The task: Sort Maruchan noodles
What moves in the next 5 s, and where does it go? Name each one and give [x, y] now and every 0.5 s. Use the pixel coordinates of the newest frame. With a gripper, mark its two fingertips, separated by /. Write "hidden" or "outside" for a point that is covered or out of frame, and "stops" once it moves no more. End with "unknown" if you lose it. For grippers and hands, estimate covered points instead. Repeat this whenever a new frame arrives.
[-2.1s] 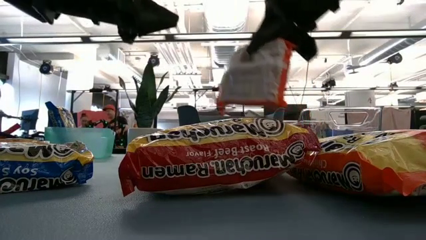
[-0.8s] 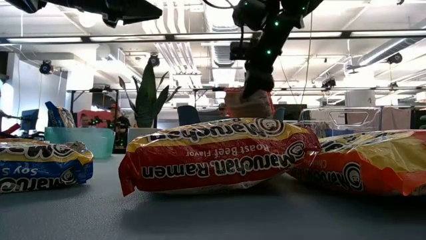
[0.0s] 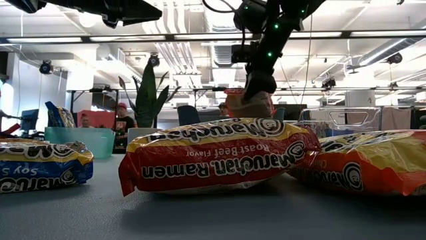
orange ramen packet: [249, 111] [253, 122] hidden hidden hidden hidden hidden hidden hidden hidden hidden
robot's left gripper: [160, 16]/[161, 14] [160, 16]/[161, 14] [160, 16]/[161, 14] [160, 17]/[161, 14] [161, 23]/[161, 18] [179, 50]/[179, 43] [175, 123]/[174, 122] [177, 155]/[176, 156] [181, 165]/[180, 167] [194, 161]/[195, 163] [203, 139]/[206, 140]
robot's right gripper: [245, 97]/[245, 93] [244, 98]/[244, 93] [241, 94]/[243, 90] [228, 58]/[230, 58] [239, 48]/[239, 48] [275, 72]/[275, 72] [288, 105]/[290, 108] [273, 115]/[290, 132] [250, 129]/[273, 150] [242, 138]/[264, 158] [237, 136]/[258, 157]

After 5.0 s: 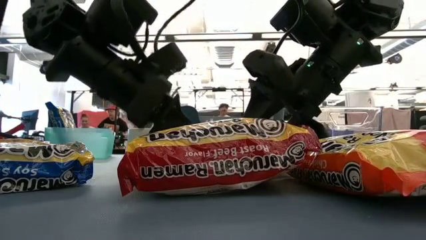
red ramen packet: hidden hidden [208, 112] hidden hidden hidden hidden hidden [229, 123] [237, 117] [239, 114]
robot's left gripper: [203, 139]/[206, 140] [217, 95]/[220, 93] [225, 77]/[229, 74] [228, 80]/[232, 78] [211, 111]/[213, 113] [174, 133]/[173, 138] [176, 150]/[177, 153] [182, 152]/[182, 152] [206, 110]/[206, 110] [215, 99]/[215, 99] [217, 97]/[217, 97]
robot's right gripper: [237, 136]/[258, 157] [232, 125]/[252, 146] [223, 106]/[241, 129] [248, 136]/[265, 151] [250, 123]/[261, 136] [227, 100]/[238, 108] [228, 101]/[237, 108] [227, 99]/[236, 105] [226, 73]/[234, 80] [232, 76]/[238, 78] [234, 115]/[235, 108]

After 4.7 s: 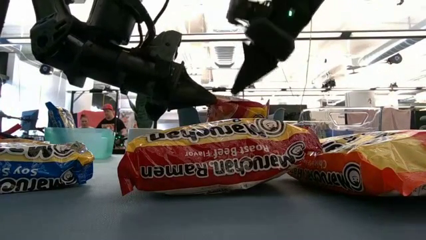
red ramen packet: [238, 117] [240, 113] [240, 112] [261, 90] [282, 67] [303, 78] [314, 105] [313, 119] [315, 124] [317, 129] [318, 135]
robot's left gripper: [214, 100]/[214, 100] [217, 96]/[217, 96] [218, 94]/[219, 92] [210, 76]/[214, 67] [191, 33]/[193, 21] [190, 30]/[192, 19] [190, 31]/[192, 21] [190, 31]/[192, 21] [190, 32]/[192, 21] [190, 32]/[192, 21] [191, 36]/[193, 27]
robot's right gripper: [233, 93]/[237, 91] [234, 123]/[235, 117] [234, 120]/[234, 116] [240, 106]/[242, 106] [262, 48]/[267, 54] [309, 61]/[316, 64] [306, 96]/[314, 99] [304, 106]/[314, 110] [310, 108]/[323, 112] [319, 100]/[331, 102] [320, 128]/[322, 128]

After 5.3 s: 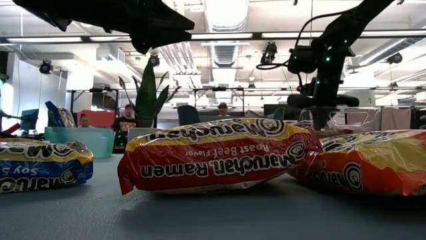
robot's left gripper: [191, 36]/[193, 27] [191, 36]/[193, 27] [191, 37]/[194, 27] [157, 81]/[161, 75] [52, 114]/[33, 117] [39, 128]/[25, 129] [55, 144]/[52, 144] [59, 147]/[60, 147] [57, 147]/[57, 147] [73, 122]/[73, 122] [2, 124]/[2, 124]
robot's right gripper: [315, 130]/[315, 130] [301, 128]/[301, 128] [295, 111]/[295, 111] [281, 73]/[281, 73] [282, 66]/[282, 66] [274, 56]/[274, 56] [269, 53]/[269, 53] [269, 56]/[269, 56] [269, 57]/[269, 57] [269, 57]/[269, 57] [242, 40]/[242, 40]

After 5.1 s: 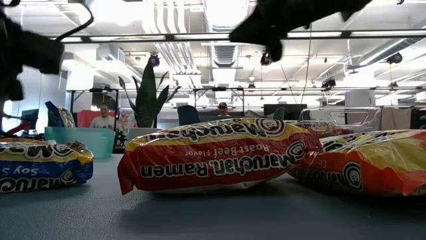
blue ramen packet: [27, 155] [68, 156] [100, 157] [103, 157] [103, 157] [103, 157] [103, 156] [103, 156] [102, 153] [102, 149] [101, 140]
robot's left gripper: outside outside [74, 142]/[74, 142] [53, 127]/[54, 125] [70, 147]/[86, 132] [74, 161]/[92, 146] [80, 158]/[97, 144] [84, 159]/[101, 145] [99, 149]/[111, 138] [104, 144]/[104, 144] [114, 126]/[114, 126]
robot's right gripper: [229, 37]/[229, 37] [195, 52]/[195, 52] [192, 65]/[192, 66] [178, 110]/[179, 111] [171, 107]/[182, 118] [153, 120]/[156, 123] [130, 147]/[130, 147] [140, 156]/[140, 156] [143, 160]/[143, 160] [143, 154]/[143, 154] [145, 131]/[151, 134]

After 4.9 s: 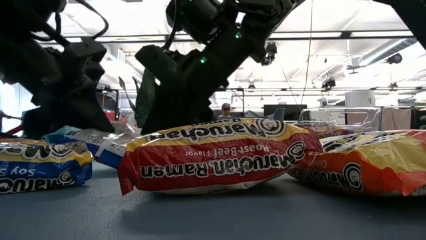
blue ramen packet: [101, 147] [103, 116] [91, 85] [84, 80] [81, 90] [79, 99] [80, 106] [80, 114] [79, 121] [80, 127] [81, 129]
robot's left gripper: [110, 133]/[110, 133] [110, 97]/[110, 97] [101, 63]/[101, 63] [91, 62]/[91, 62] [86, 72]/[86, 72] [76, 84]/[76, 84] [80, 88]/[80, 88] [82, 95]/[82, 95] [80, 104]/[80, 104] [78, 103]/[83, 106] [93, 78]/[98, 80]
robot's right gripper: [146, 134]/[149, 135] [161, 93]/[170, 100] [206, 84]/[214, 90] [212, 63]/[219, 70] [213, 67]/[220, 73] [218, 56]/[225, 61] [218, 57]/[225, 62] stops

